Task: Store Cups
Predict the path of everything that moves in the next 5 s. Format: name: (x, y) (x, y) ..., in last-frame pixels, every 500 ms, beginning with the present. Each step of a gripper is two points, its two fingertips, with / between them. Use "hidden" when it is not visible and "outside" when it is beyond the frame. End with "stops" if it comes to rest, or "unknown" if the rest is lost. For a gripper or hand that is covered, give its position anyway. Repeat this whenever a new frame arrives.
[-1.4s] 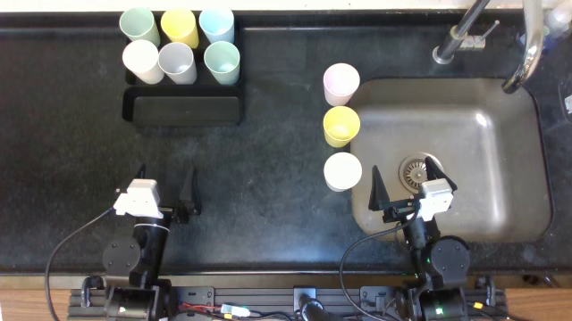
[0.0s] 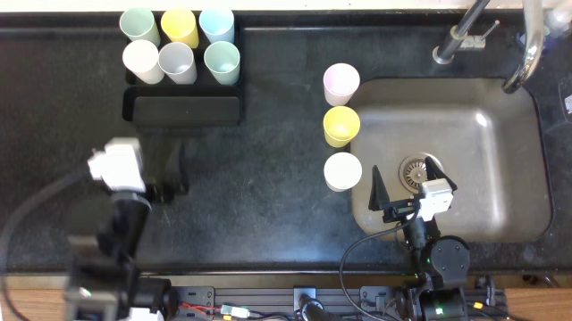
pink cup: (341, 84) (341, 84) (341, 84) (341, 84) (340, 84) (339, 84) (182, 7) (111, 70) (136, 92) stops
left gripper: (130, 137)/(181, 138) (194, 115)/(235, 120) (258, 93)/(288, 102) (322, 71)/(341, 84) (324, 72)/(337, 81) (326, 73)/(332, 78) (158, 4)/(164, 9) (92, 61)/(97, 66) (119, 84)/(124, 88) stops

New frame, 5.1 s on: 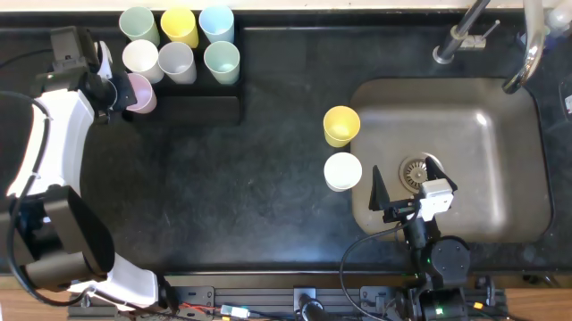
yellow cup: (341, 127) (341, 127) (341, 127) (341, 127) (341, 127) (341, 127) (321, 105) (294, 78) (195, 62) (175, 96) (171, 101)
left gripper: (118, 84)/(126, 91) (112, 80)/(123, 90) (106, 77)/(120, 89) (162, 86)/(178, 99) (235, 99)/(252, 112) (307, 112)/(325, 125) (302, 95)/(316, 106) (277, 71)/(286, 78) (174, 56)/(181, 61) (156, 89)/(162, 93) (152, 92)/(160, 97)

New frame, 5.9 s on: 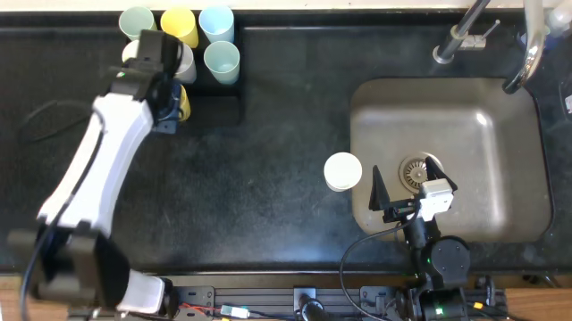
left gripper: (146, 91)/(164, 100) (133, 116)/(172, 126) (130, 144)/(188, 157) (145, 152)/(200, 164) (161, 160)/(211, 172) (166, 162)/(214, 175) stops
right gripper: (375, 165)/(427, 157) (375, 165)/(427, 157) (375, 165)/(427, 157) (375, 165)/(427, 157) (375, 165)/(427, 157) (376, 165)/(428, 156) (376, 164)/(429, 155) (380, 149)/(437, 140) (363, 159)/(413, 153) (351, 164)/(392, 160) (351, 163)/(369, 161)

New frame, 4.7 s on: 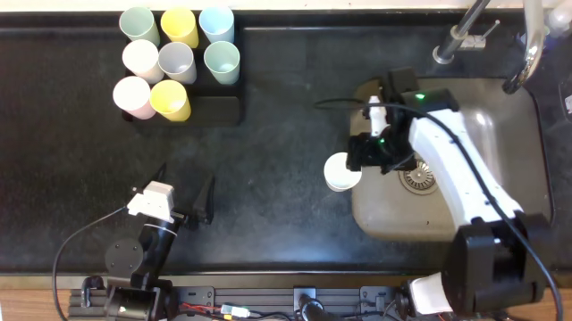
white cup: (342, 171) (342, 166) (290, 83) (234, 84) (227, 94) (223, 99) stops
right gripper: (348, 164)/(386, 160) (353, 163)/(360, 161) (310, 85)/(317, 83) (245, 83)/(252, 80) (236, 92)/(242, 88) (231, 96)/(237, 93) (228, 96)/(237, 91) (225, 96)/(239, 89) (288, 90)/(319, 84) (367, 83)/(418, 79) (404, 109)/(474, 96)

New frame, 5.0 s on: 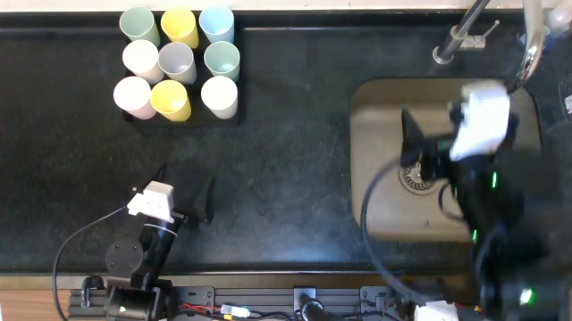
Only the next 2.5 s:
right gripper: (404, 109)/(474, 96) (399, 164)/(466, 155) (382, 162)/(438, 154) stops

